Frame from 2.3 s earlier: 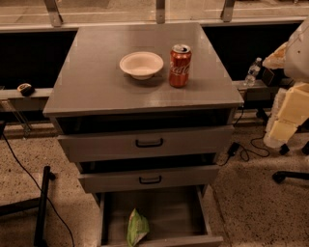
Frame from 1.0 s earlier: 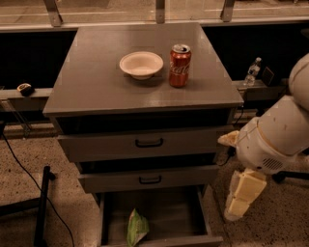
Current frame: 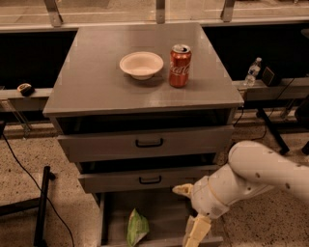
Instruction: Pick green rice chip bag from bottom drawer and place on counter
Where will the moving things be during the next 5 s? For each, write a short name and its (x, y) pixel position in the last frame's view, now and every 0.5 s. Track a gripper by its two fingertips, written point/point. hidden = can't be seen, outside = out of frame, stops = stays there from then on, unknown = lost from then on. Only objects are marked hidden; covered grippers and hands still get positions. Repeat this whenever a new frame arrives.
green rice chip bag: (137, 228) (137, 228) (137, 228) (137, 228) (137, 228) (137, 228) (137, 228) (137, 228) (137, 228) (132, 233) (134, 229)
robot gripper: (173, 190)/(187, 245) (171, 193)/(183, 245) (169, 196)/(178, 245) (166, 193)/(171, 245) (165, 192)/(170, 245) (159, 192)/(166, 244) (147, 197)/(157, 242) (141, 200)/(149, 244) (132, 208)/(136, 245) (128, 216)/(129, 241) (132, 216)/(132, 234)

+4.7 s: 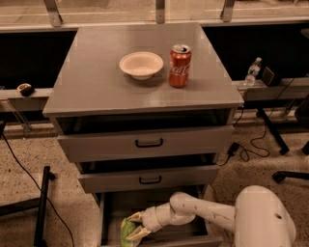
green rice chip bag: (131, 234) (136, 226) (141, 217) (146, 209) (150, 202) (150, 194) (141, 183) (115, 155) (95, 129) (86, 98) (80, 78)
robot gripper: (127, 219)/(127, 239) (135, 214)/(135, 232) (142, 209)/(142, 224) (149, 204)/(149, 217) (153, 198)/(154, 211) (152, 193)/(155, 207) (143, 191)/(149, 203) (113, 165)/(124, 178) (90, 137)/(103, 149) (79, 98)/(91, 112) (72, 74)/(81, 89)

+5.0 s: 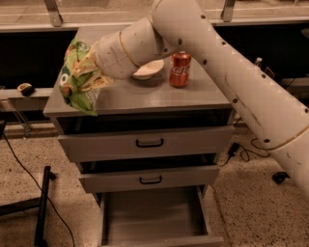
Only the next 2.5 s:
green rice chip bag: (80, 78) (84, 74) (90, 74) (93, 79) (98, 79) (101, 77)
robot gripper: (72, 74)/(81, 89) (77, 67)/(82, 82) (82, 65)/(87, 80) (77, 63)/(90, 85) (72, 39)/(102, 88) (70, 19)/(114, 88)

